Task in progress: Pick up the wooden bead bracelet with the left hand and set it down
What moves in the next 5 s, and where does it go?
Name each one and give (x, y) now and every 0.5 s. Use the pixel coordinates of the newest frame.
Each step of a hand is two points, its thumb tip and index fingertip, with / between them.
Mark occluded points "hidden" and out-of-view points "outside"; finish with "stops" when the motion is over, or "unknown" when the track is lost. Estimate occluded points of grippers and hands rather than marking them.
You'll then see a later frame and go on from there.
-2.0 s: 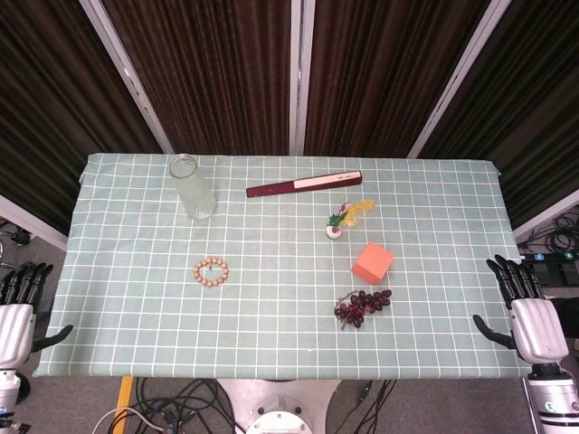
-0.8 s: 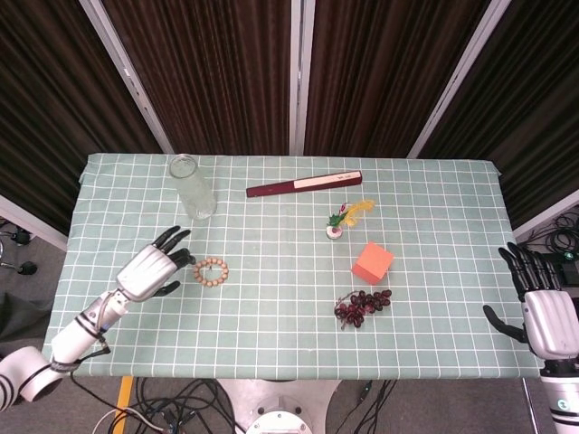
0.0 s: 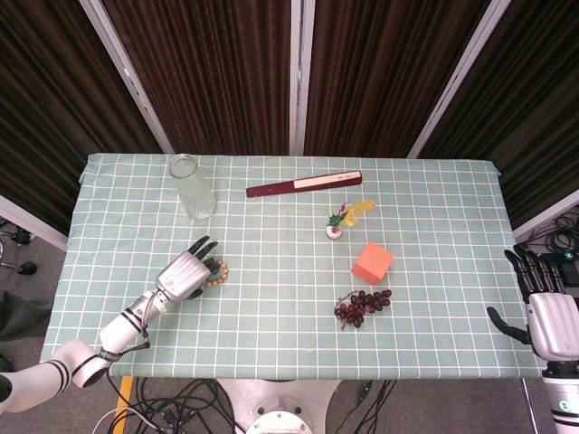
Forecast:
wooden bead bracelet: (211, 272) (211, 272) (209, 272) (208, 270) (212, 268) (209, 266) (211, 258) (213, 251) (209, 250) (203, 252) (205, 254)
left robot hand: (202, 291)/(217, 269) (203, 288)/(213, 270) (205, 285)/(213, 272) (206, 277)/(207, 268) (208, 269)/(207, 262) (225, 262)/(211, 269) (222, 258)/(213, 266) (222, 253)/(213, 258) (219, 249)/(209, 258) (214, 252)/(204, 260) (215, 254)/(206, 264)

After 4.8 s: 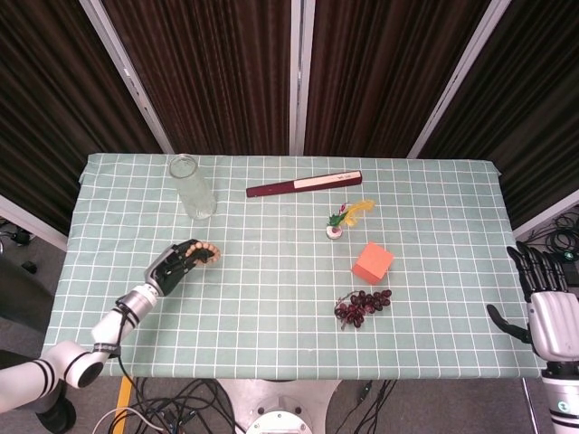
wooden bead bracelet: (203, 252) (208, 256) (205, 256) (206, 259) (208, 261) (209, 263) (209, 262) (207, 261) (211, 259) (210, 253) (210, 258)
left robot hand: (214, 253)/(204, 262) (218, 254)/(209, 267) (216, 255)/(202, 270) (217, 259)/(205, 273) (219, 261)/(205, 276) (220, 262)/(205, 278) (218, 262)/(204, 278) (217, 261)/(208, 275) (222, 262)/(216, 273) (220, 256)/(218, 268) (212, 256)/(211, 255)

